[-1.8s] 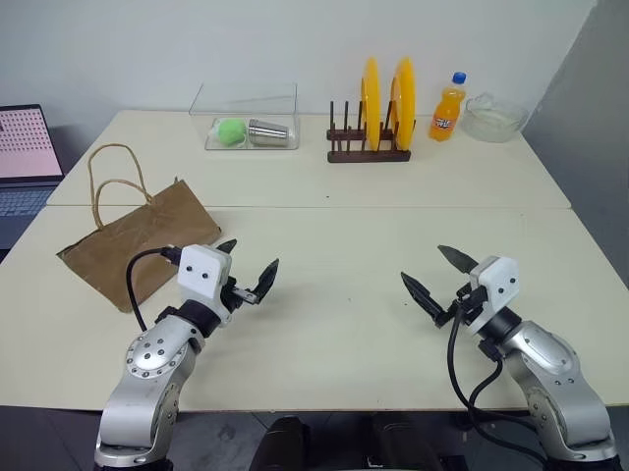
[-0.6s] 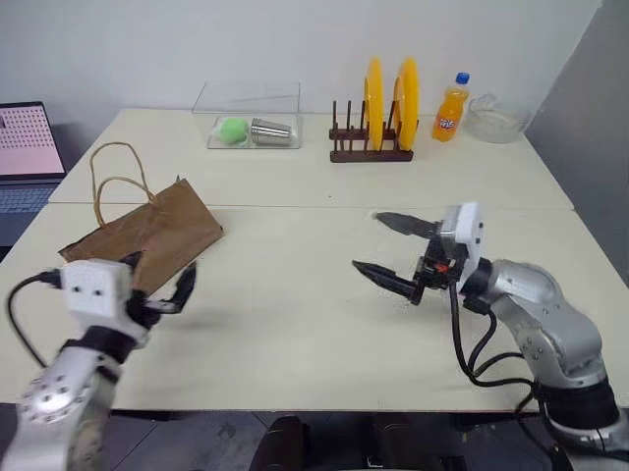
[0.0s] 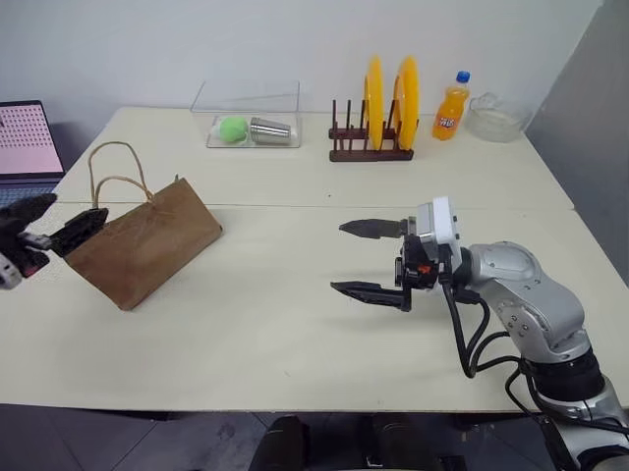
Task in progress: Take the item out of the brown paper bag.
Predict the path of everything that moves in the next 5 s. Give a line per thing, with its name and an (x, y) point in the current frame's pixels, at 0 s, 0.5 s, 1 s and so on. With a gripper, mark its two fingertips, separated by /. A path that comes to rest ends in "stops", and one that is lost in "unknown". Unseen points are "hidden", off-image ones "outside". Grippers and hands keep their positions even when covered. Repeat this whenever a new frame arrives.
brown paper bag: (141, 240) (141, 240) (142, 234) (151, 217) (248, 208) (308, 201) (330, 200) (328, 208) (328, 208) (328, 208) (313, 234)
left gripper: (57, 196)/(108, 210) (90, 156)/(133, 176) (120, 144)/(140, 155) (158, 116)/(160, 120) (261, 108)/(263, 113) (323, 102)/(325, 106) (347, 107)/(348, 111) (346, 124)/(348, 134) (315, 116)/(327, 144) (281, 116)/(300, 159) (253, 165)/(274, 209)
right gripper: (339, 228)/(330, 285) (347, 231)/(335, 288) (352, 234)/(339, 291) (364, 235)/(349, 289) (387, 247)/(368, 294) (403, 254)/(380, 296) (413, 252)/(387, 293) (426, 237)/(395, 273) (426, 223)/(393, 262) (425, 214)/(391, 254) (414, 201)/(384, 242)

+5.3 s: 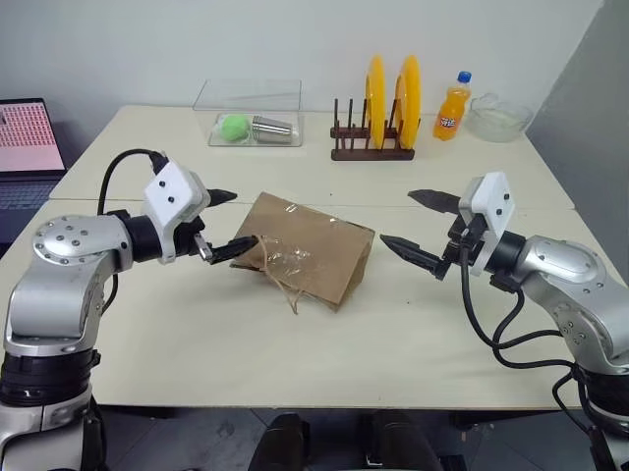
brown paper bag: (304, 249) (314, 231) (320, 217) (318, 217) (316, 218) (313, 221) (309, 224) (293, 260) (286, 281) stops
left gripper: (237, 195)/(258, 239) (256, 146)/(279, 190) (270, 125)/(291, 168) (245, 195)/(258, 240) (229, 237)/(242, 285) (221, 257)/(236, 304) (213, 276)/(231, 323) (203, 291)/(218, 342) (205, 282)/(212, 335) (239, 280)/(233, 331) (269, 298)/(256, 339)
right gripper: (408, 193)/(379, 235) (411, 207)/(385, 251) (416, 218)/(390, 263) (415, 211)/(389, 256) (400, 204)/(378, 242) (369, 207)/(357, 230) (339, 209)/(335, 217) (322, 250)/(320, 255) (340, 273)/(337, 286) (356, 288)/(352, 325) (359, 293)/(353, 342)

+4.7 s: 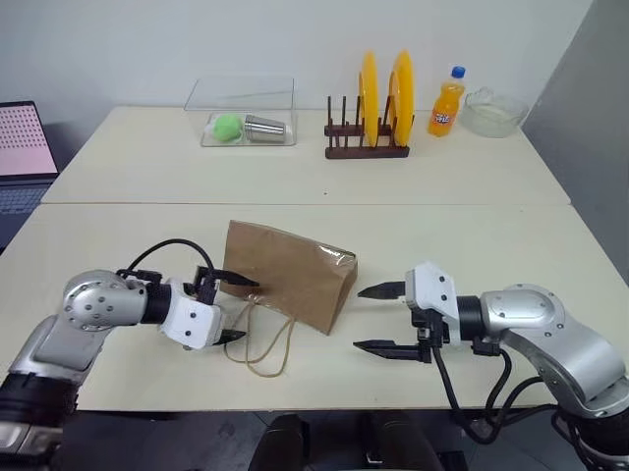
brown paper bag: (287, 281) (287, 281) (288, 280) (296, 261) (299, 250) (298, 249) (298, 247) (299, 245) (299, 243) (299, 242) (304, 241)
left gripper: (259, 285)/(247, 334) (275, 307)/(263, 343) (293, 324)/(284, 343) (319, 284)/(315, 288) (325, 253)/(322, 258) (324, 247)/(321, 251) (326, 237)/(323, 241) (329, 231)/(326, 235) (328, 224)/(328, 228) (327, 218)/(328, 222) (335, 191)/(335, 195)
right gripper: (358, 294)/(353, 343) (359, 293)/(353, 341) (362, 290)/(355, 339) (351, 294)/(352, 347) (316, 290)/(321, 343) (293, 284)/(301, 329) (292, 293)/(297, 312) (297, 303)/(298, 307) (292, 277)/(292, 299) (287, 274)/(288, 291) (294, 285)/(296, 290)

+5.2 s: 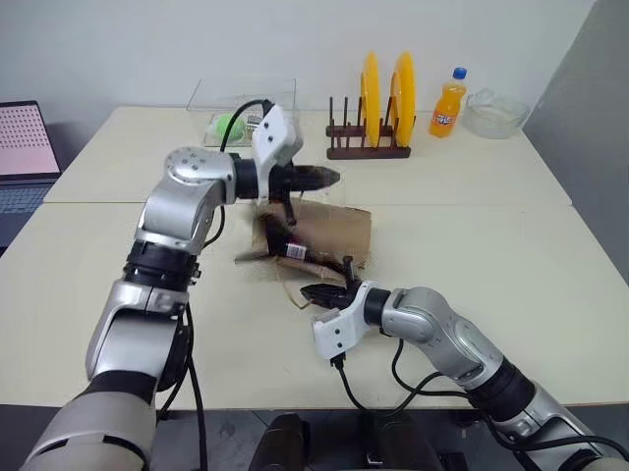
brown paper bag: (307, 240) (304, 246) (301, 252) (300, 253) (299, 249) (300, 253) (300, 255) (300, 252) (289, 251) (289, 248) (288, 246)
cola bottle with red cap: (306, 252) (305, 256) (304, 259) (302, 259) (301, 257) (302, 259) (303, 264) (306, 267) (282, 256) (352, 248) (422, 241)
left gripper: (340, 175)/(340, 179) (335, 179)/(335, 184) (330, 184)/(330, 188) (333, 187)/(333, 191) (331, 171)/(331, 175) (332, 171)/(332, 175) (333, 171)/(333, 175) (331, 171)/(331, 175) (321, 169)/(321, 173) stops
right gripper: (301, 288)/(302, 292) (311, 278)/(314, 297) (320, 268)/(327, 302) (299, 229)/(298, 267) (276, 239)/(278, 278) (291, 244)/(290, 280) (304, 246)/(306, 284) (303, 250)/(305, 285) (294, 236)/(296, 279) (362, 232)/(358, 268) (431, 227)/(421, 257)

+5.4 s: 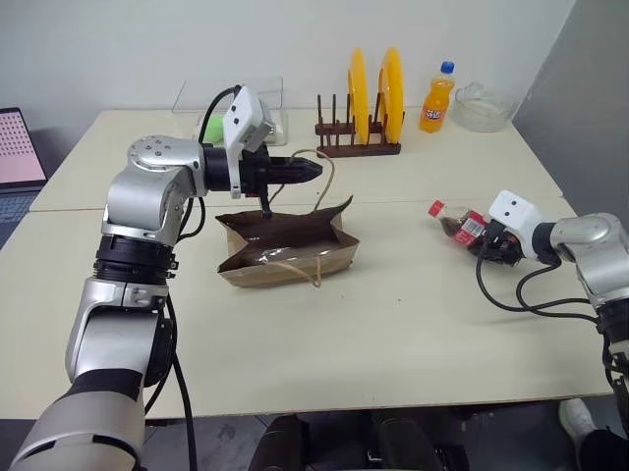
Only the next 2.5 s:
brown paper bag: (288, 243) (288, 239) (288, 235) (285, 232) (289, 227) (290, 228)
left gripper: (322, 168)/(322, 172) (314, 161)/(316, 169) (303, 152)/(308, 165) (280, 137)/(294, 169) (202, 156)/(238, 184) (157, 226)/(205, 234)
right gripper: (486, 224)/(471, 248) (460, 212)/(438, 245) (427, 199)/(397, 239) (403, 195)/(371, 239) (416, 192)/(383, 231) (442, 194)/(400, 226)

